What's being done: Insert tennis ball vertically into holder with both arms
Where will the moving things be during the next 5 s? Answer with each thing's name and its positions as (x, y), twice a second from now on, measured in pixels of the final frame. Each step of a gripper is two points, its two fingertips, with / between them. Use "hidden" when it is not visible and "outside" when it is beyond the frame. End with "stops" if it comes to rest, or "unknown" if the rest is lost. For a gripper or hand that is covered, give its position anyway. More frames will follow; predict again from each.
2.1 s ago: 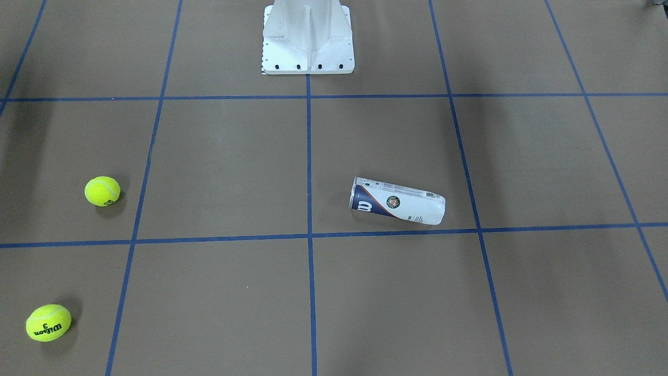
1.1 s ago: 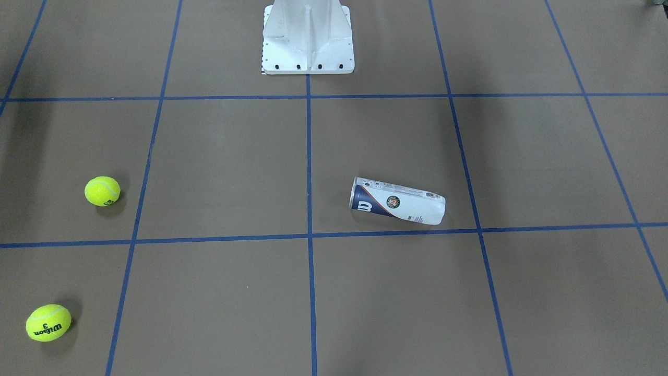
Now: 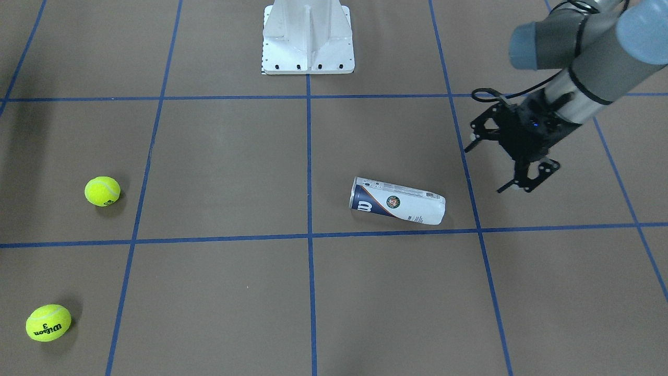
robot's left gripper: (503, 188)/(473, 152) (387, 180)/(377, 143) (358, 180)/(361, 151) (353, 182)/(358, 154) (349, 185)/(354, 159) (346, 197)/(351, 171) (348, 199)/(353, 172) (351, 202)/(356, 175) stops

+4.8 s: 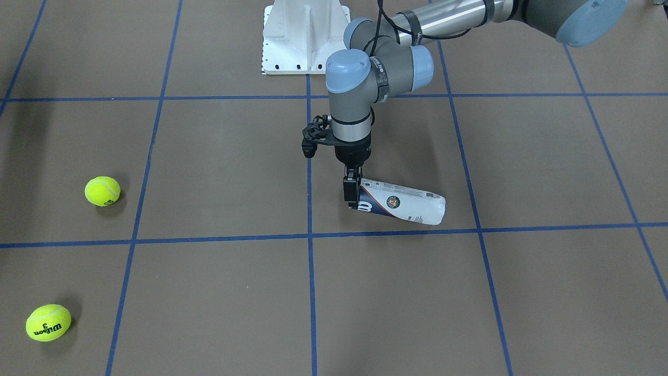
Wilson tennis ball can: (398, 202) (392, 199) (386, 197) (376, 191) (356, 173) (343, 163) (345, 170) (347, 176) (348, 178) stops
robot's left gripper: (354, 203)/(358, 177) (355, 203)/(358, 182) (350, 200)/(353, 179) (340, 179)/(336, 159) (329, 157)/(308, 137) (361, 146)/(335, 123) (371, 162)/(345, 136) (364, 168)/(340, 142) (366, 177)/(342, 151) (370, 178)/(341, 148) (365, 164)/(334, 130)

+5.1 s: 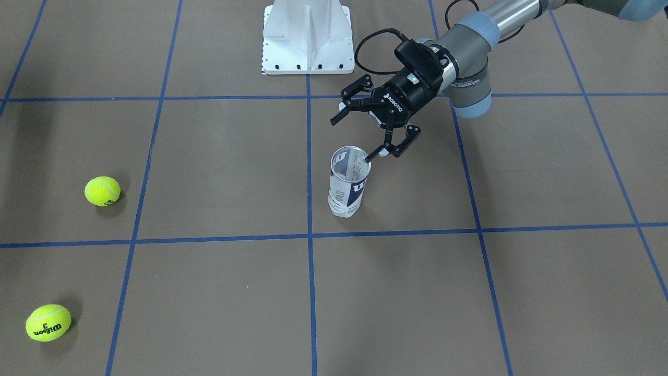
yellow Roland Garros tennis ball: (102, 191) (102, 191) (102, 191) (102, 191) (102, 191) (102, 191) (101, 191) (97, 191) (93, 195) stops
robot's left gripper: (364, 158)/(333, 124) (412, 159)/(378, 126) (467, 172)/(433, 145) (448, 180)/(418, 154) (440, 182)/(409, 156) (438, 182)/(408, 155) (438, 182)/(408, 155) (436, 183)/(406, 156) (406, 181)/(378, 155) (369, 178)/(342, 155) (368, 181)/(339, 158)
robot's right gripper: outside outside outside (79, 170)/(37, 172) (114, 187)/(74, 191) (118, 189)/(79, 193) (120, 190)/(83, 194) (117, 190)/(89, 193) (107, 190)/(79, 195) (109, 196)/(78, 202) (117, 194)/(86, 203)

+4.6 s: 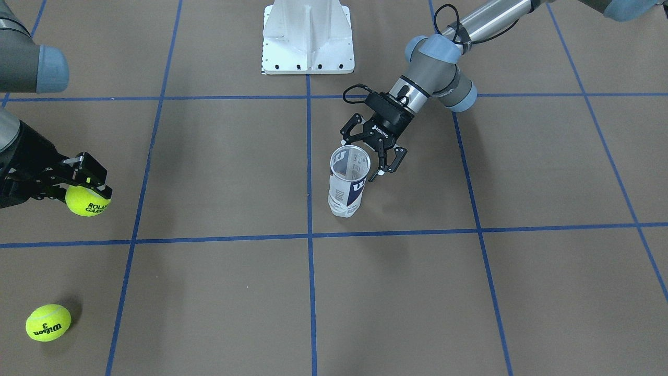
yellow Roland Garros tennis ball: (88, 198) (91, 197) (94, 195) (96, 194) (96, 194) (98, 194) (139, 184) (192, 169) (242, 157) (282, 149) (312, 147)
robot's left gripper: (368, 179)/(341, 156) (367, 181)/(339, 158) (363, 185)/(334, 163) (369, 193)/(338, 172) (356, 199)/(326, 179) (357, 204)/(327, 184) (360, 208)/(330, 189) (355, 207)/(326, 189) (353, 207)/(324, 189) stops
robot's right gripper: (110, 196)/(79, 203) (117, 194)/(86, 203) (119, 193)/(87, 201) (119, 192)/(88, 201) (119, 193)/(88, 202) (120, 193)/(89, 202) (132, 191)/(100, 202) (194, 176)/(162, 186) (275, 151)/(242, 162) (318, 139)/(284, 150) (336, 150)/(302, 159)

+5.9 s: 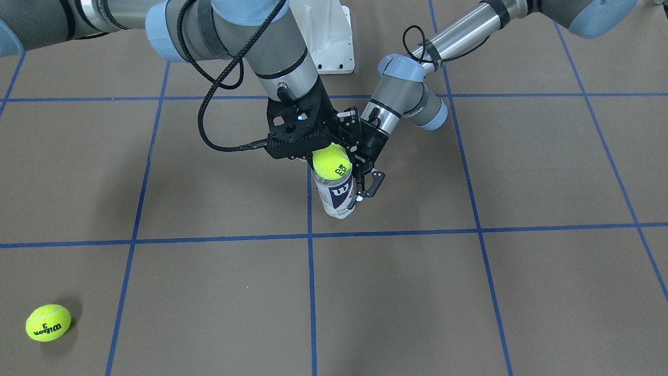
yellow Roland Garros tennis ball: (332, 161) (334, 175) (336, 188) (337, 194) (338, 198) stops
robot's right gripper: (352, 161)/(318, 169) (351, 158)/(312, 166) (352, 155)/(306, 164) (348, 153)/(301, 162) (303, 180)/(255, 187) (209, 230)/(156, 237) (119, 296)/(62, 309) (66, 322)/(7, 341) (60, 322)/(3, 341) (72, 316)/(19, 333) (68, 318)/(31, 330)

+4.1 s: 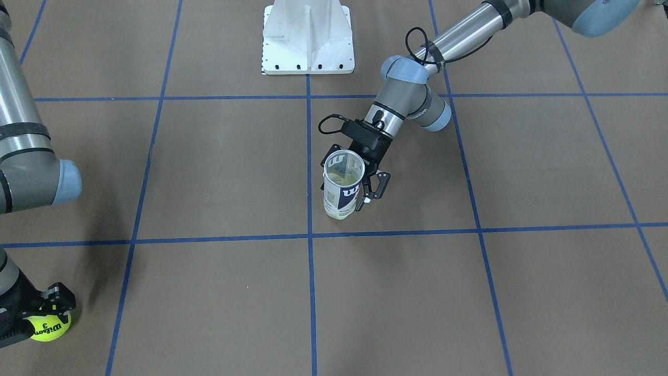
yellow Wilson tennis ball: (48, 323) (49, 326) (50, 329) (107, 298) (219, 236) (328, 175) (336, 162) (341, 159) (340, 173) (340, 182) (343, 181)
robot's right gripper: (64, 321)/(8, 339) (72, 315)/(21, 332) (66, 321)/(28, 334) (112, 308)/(70, 321) (259, 234)/(221, 243) (348, 174)/(311, 182) (361, 153)/(326, 160) (361, 152)/(327, 159) (369, 147)/(322, 156) (369, 139)/(321, 149) (367, 132)/(319, 142)

